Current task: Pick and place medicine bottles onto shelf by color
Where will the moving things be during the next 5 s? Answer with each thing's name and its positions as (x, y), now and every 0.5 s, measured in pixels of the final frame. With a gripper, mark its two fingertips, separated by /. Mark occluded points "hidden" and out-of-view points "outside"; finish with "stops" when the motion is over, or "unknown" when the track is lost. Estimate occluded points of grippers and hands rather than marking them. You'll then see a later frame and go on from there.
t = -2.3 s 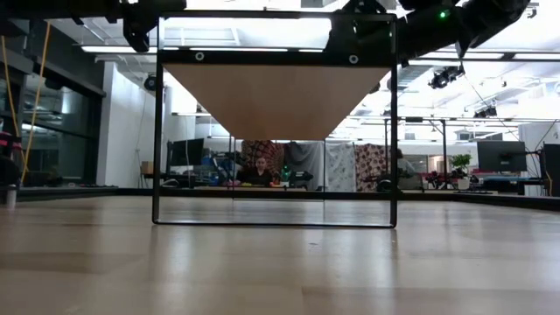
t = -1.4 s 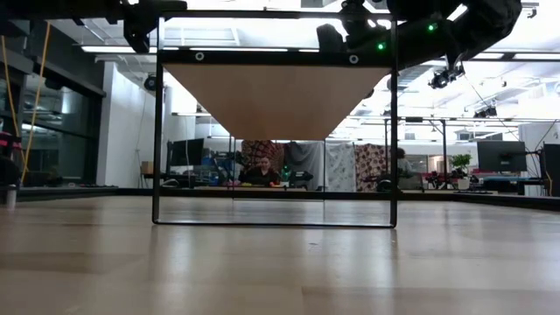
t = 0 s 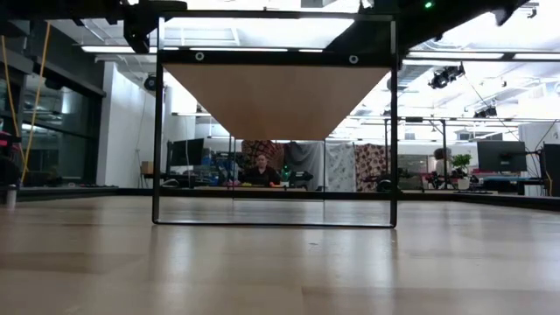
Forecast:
robot's left gripper: (187, 4)/outside (187, 4)/outside (187, 6)/outside (187, 12)/outside (187, 12)/outside (187, 15)/outside (187, 13)/outside (186, 30)/(178, 9) (183, 22)/outside stops
robot's right gripper: (321, 56)/(333, 70) (369, 56)/(378, 76) (373, 40)/(379, 64) (372, 12)/(372, 44) (489, 24)/(503, 67) outside outside outside outside outside outside

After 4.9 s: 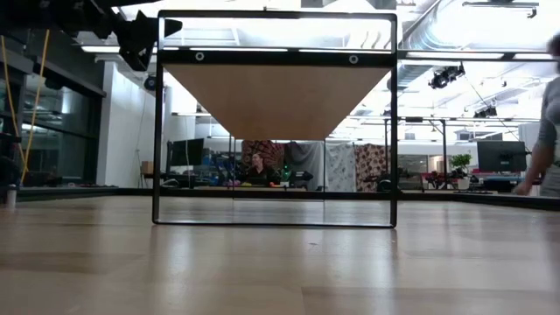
orange medicine bottle with white cap: hidden hidden hidden hidden hidden hidden (341, 44) (341, 59) (333, 51) (326, 46) (333, 48)
robot's right gripper: outside outside outside outside outside outside (336, 40)/(349, 51) (334, 60)/(349, 69) (326, 48)/(340, 63) (316, 40)/(329, 59) (329, 47)/(342, 63)

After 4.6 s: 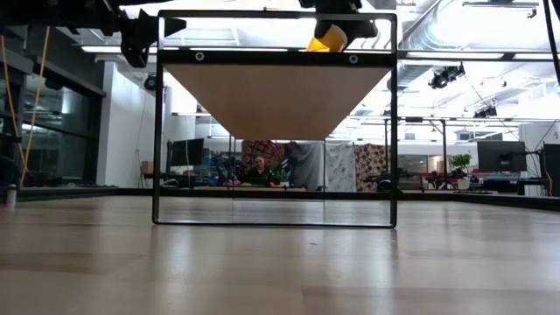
orange medicine bottle with white cap: (325, 45) (335, 49) (337, 53) (333, 46) (324, 43) stops
robot's right gripper: (319, 40)/(332, 59) (328, 48)/(341, 64) (329, 51)/(342, 67) (326, 44)/(337, 61) (317, 42)/(328, 59) (317, 46)/(326, 60) (321, 47)/(331, 61) stops

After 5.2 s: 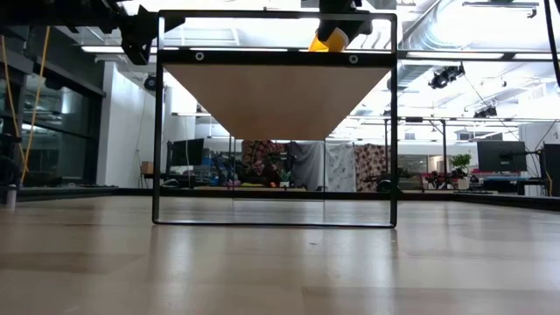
orange medicine bottle with white cap: (326, 45) (326, 45) (326, 45) (326, 45) (326, 45) (325, 44) (307, 39) (331, 53) (323, 56) (322, 58) (320, 60)
robot's left gripper: (185, 16)/outside (185, 9)/outside (183, 7)/outside (169, 3)/outside stops
robot's right gripper: (322, 43)/(331, 60) (322, 43)/(331, 60) (322, 43)/(332, 60) (322, 43)/(331, 60) (322, 43)/(331, 60) (320, 42)/(330, 59) (304, 30)/(314, 51) (325, 51)/(333, 62) (318, 60)/(326, 71) stops

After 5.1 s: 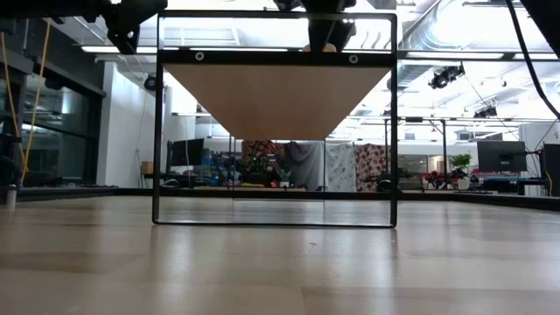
robot's left gripper: (167, 1)/outside (167, 1)/outside (169, 6)/outside (169, 7)/outside (172, 12)/outside outside outside outside outside outside outside
robot's right gripper: (316, 59)/(326, 73) (338, 10)/(344, 29) (407, 37)/(411, 59) (390, 6)/(386, 34) (388, 10)/(384, 36) (388, 13)/(384, 38) stops

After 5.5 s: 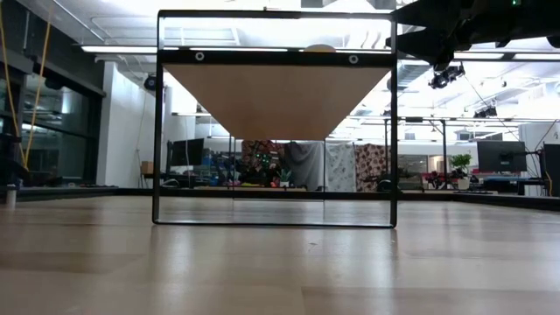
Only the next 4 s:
orange medicine bottle with white cap: hidden hidden (94, 15) (154, 23) (254, 37) (269, 53) hidden hidden hidden
robot's left gripper: outside outside outside (165, 23)/(152, 11) (255, 43)/(249, 34) (272, 59)/(266, 51) (275, 67)/(267, 59) (283, 68)/(276, 59) (268, 45)/(262, 35)

